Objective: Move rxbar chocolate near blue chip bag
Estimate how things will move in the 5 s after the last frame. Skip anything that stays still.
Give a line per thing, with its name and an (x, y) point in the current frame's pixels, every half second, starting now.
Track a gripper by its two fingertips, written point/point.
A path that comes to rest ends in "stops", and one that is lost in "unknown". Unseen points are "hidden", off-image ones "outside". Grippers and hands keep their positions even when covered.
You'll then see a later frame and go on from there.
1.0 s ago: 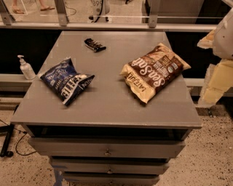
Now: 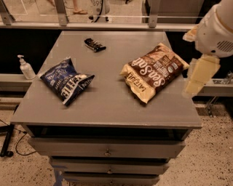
robot gripper with yellow fingers: (187, 95)/(184, 37) (150, 80)/(154, 30) (138, 75)/(144, 27) (124, 70)/(135, 28) (106, 63)/(121, 29) (96, 57)/(112, 30) (88, 55)/(104, 31) (86, 54)/(101, 34) (87, 53)/(100, 37) (91, 48)/(96, 41) (95, 43)/(96, 39)

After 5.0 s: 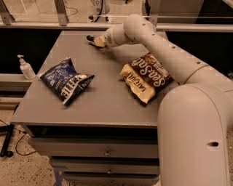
black rxbar chocolate bar: (96, 41) (96, 40) (97, 40) (95, 41) (89, 49) (83, 57) (76, 65) (72, 69) (70, 73) (71, 74) (74, 76)
blue chip bag: (66, 81) (66, 81) (66, 81) (66, 81) (66, 81) (66, 81) (63, 86) (60, 91) (58, 92) stops
robot gripper with yellow fingers: (95, 43)/(96, 39) (95, 41)/(96, 37) (95, 39)/(96, 36) (93, 40)/(94, 37) (88, 48)/(88, 44) (83, 56)/(82, 52) (76, 62)/(76, 58) (72, 66)/(72, 62) (71, 71)/(71, 67) (71, 72)/(72, 65) (72, 76)/(74, 60)

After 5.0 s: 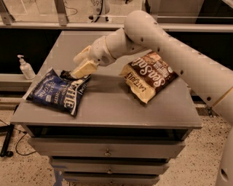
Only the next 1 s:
robot gripper with yellow fingers: (72, 76)/(74, 60) (80, 78)/(84, 44) (93, 70)/(102, 29)

